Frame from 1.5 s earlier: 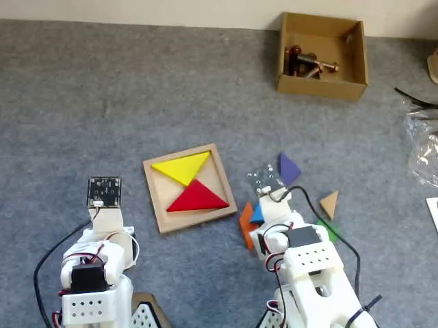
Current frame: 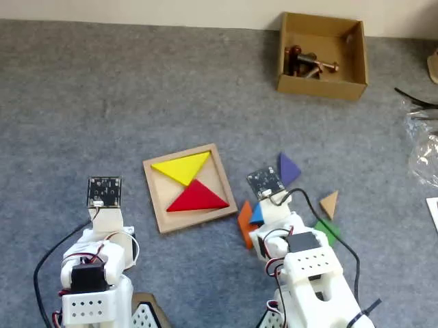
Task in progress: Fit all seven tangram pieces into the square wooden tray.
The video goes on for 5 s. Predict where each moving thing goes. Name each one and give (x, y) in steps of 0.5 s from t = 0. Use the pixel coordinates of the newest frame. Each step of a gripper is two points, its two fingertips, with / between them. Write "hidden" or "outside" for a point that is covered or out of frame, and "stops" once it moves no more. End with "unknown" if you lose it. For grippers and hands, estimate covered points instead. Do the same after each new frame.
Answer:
right gripper: (267, 234)/(275, 230) (263, 222)/(272, 219) (260, 211)/(268, 207) (249, 205)/(256, 200) (225, 206)/(229, 200) (201, 206)/(203, 200) (201, 202)/(204, 195) (202, 198)/(205, 191) (201, 193)/(205, 187) (196, 190)/(201, 184) (202, 191)/(207, 186)

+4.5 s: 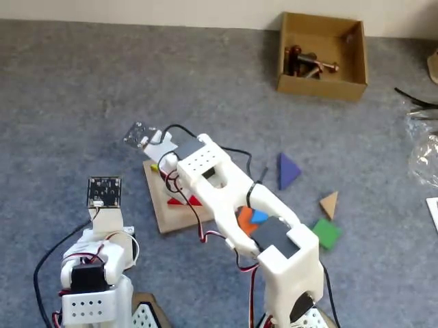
square wooden tray: (190, 187) (192, 190) (194, 192) (194, 192) (192, 194) (185, 197) (182, 200) (195, 201) (215, 202) (222, 200) (207, 196)
large yellow triangle: (182, 167) (184, 169) (187, 172) (187, 172) (186, 173) (182, 175) (181, 177) (188, 180) (204, 182) (208, 181) (193, 176)
large red triangle: (198, 195) (200, 197) (203, 199) (201, 201) (194, 207) (185, 212) (179, 215) (197, 216) (223, 216) (230, 214) (215, 210)
orange parallelogram: (248, 224) (249, 225) (250, 226) (250, 226) (250, 226) (250, 226) (250, 226) (257, 224) (276, 219) (290, 215) (292, 214)
small blue triangle: (259, 215) (260, 214) (261, 214) (261, 214) (261, 214) (261, 214) (261, 214) (270, 212) (291, 206) (304, 203) (304, 203)
right gripper: (196, 190)/(201, 184) (202, 191)/(207, 186) (216, 193)/(221, 188) (227, 198)/(233, 194) (223, 209)/(229, 204) (215, 216)/(221, 211) (212, 221)/(217, 216) (233, 215)/(239, 210) (259, 208)/(265, 205) (266, 203)/(272, 200) (253, 196)/(259, 191)

